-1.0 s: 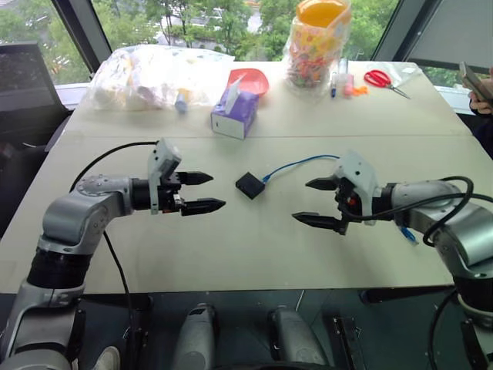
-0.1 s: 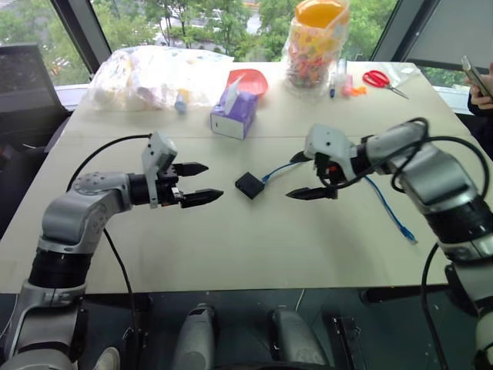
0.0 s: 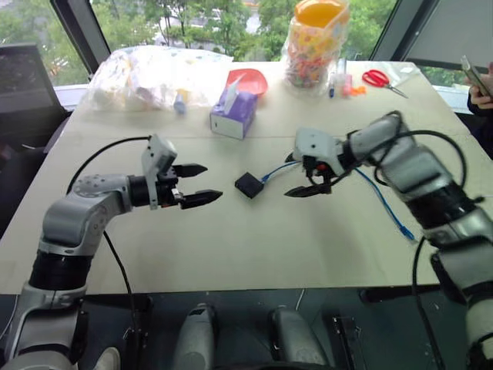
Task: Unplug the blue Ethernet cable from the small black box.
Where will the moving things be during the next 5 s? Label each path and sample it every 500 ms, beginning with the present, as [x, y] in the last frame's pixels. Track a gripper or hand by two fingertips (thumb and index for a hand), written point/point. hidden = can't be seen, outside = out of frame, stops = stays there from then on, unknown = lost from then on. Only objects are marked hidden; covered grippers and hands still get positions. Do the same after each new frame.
small black box: [250, 185] [248, 185] [248, 178] [253, 159] [245, 158] [238, 158] [233, 162] [221, 170] [223, 167] [226, 169] [226, 172]
blue Ethernet cable: [351, 174] [350, 174] [349, 172] [350, 170] [345, 178] [343, 180] [339, 182] [332, 190] [333, 190] [335, 193] [335, 194]
smartphone: [478, 77] [477, 79] [471, 80] [475, 78] [477, 80] [479, 82] [475, 84] stops
left gripper: [208, 169]/[223, 193] [202, 170]/[221, 194] [199, 165]/[220, 187] [205, 153]/[226, 170] [227, 150]/[244, 164] [240, 156]/[250, 165] [238, 161]/[246, 170] [229, 170]/[235, 181] [231, 167]/[237, 179] [233, 170]/[240, 182] [233, 173]/[241, 185]
right gripper: [285, 161]/[283, 194] [264, 169]/[268, 190] [260, 170]/[264, 180] [267, 158]/[267, 163] [261, 156]/[261, 161] [256, 156]/[257, 162] [261, 157]/[258, 174] [267, 167]/[262, 203] [251, 168]/[247, 192] [248, 173]/[243, 188] [245, 175]/[241, 189]
human hand on the left: [467, 80]/[475, 90] [466, 81]/[475, 90] [459, 81]/[469, 91] [462, 80]/[472, 90] [466, 82]/[475, 93] [468, 84]/[477, 95] [463, 84]/[473, 96] [460, 85]/[473, 95] [463, 87]/[476, 95] [459, 88]/[473, 96] [459, 89]/[475, 97]
human hand on the right: [481, 76]/[491, 66] [479, 77]/[488, 69] [473, 77]/[484, 65] [478, 76]/[487, 64] [481, 78]/[488, 67] [483, 79]/[490, 70] [479, 80]/[487, 70] [477, 82]/[484, 72] [479, 81]/[491, 77] stops

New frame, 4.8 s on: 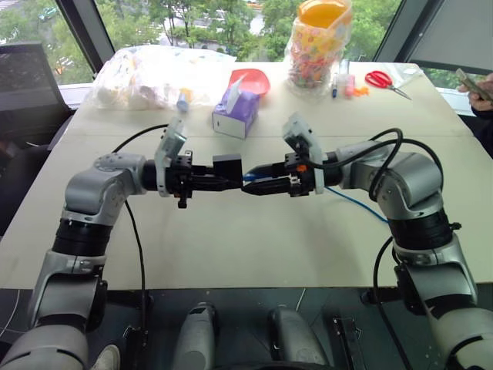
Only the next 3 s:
small black box: [227, 171] [225, 174] [223, 177] [220, 178] [235, 179] [246, 177] [244, 174]
blue Ethernet cable: [336, 193] [335, 194] [334, 195] [352, 190] [367, 191] stops
left gripper: [234, 172]/[242, 184] [232, 175]/[239, 186] [230, 178]/[235, 189] [226, 179]/[231, 189] [238, 178]/[244, 187] [245, 175]/[253, 183] [237, 168]/[255, 183]
right gripper: [246, 173]/[241, 189] [245, 176]/[241, 189] [244, 179]/[241, 188] [263, 161]/[261, 167] [271, 154]/[269, 158] [292, 156]/[279, 166] [311, 156]/[287, 173]
human hand on the right: [476, 84]/[489, 76] [476, 83]/[485, 76] [477, 82]/[481, 76] [477, 82]/[483, 76] [479, 82]/[485, 76] [477, 82]/[482, 76] [474, 82]/[478, 76]

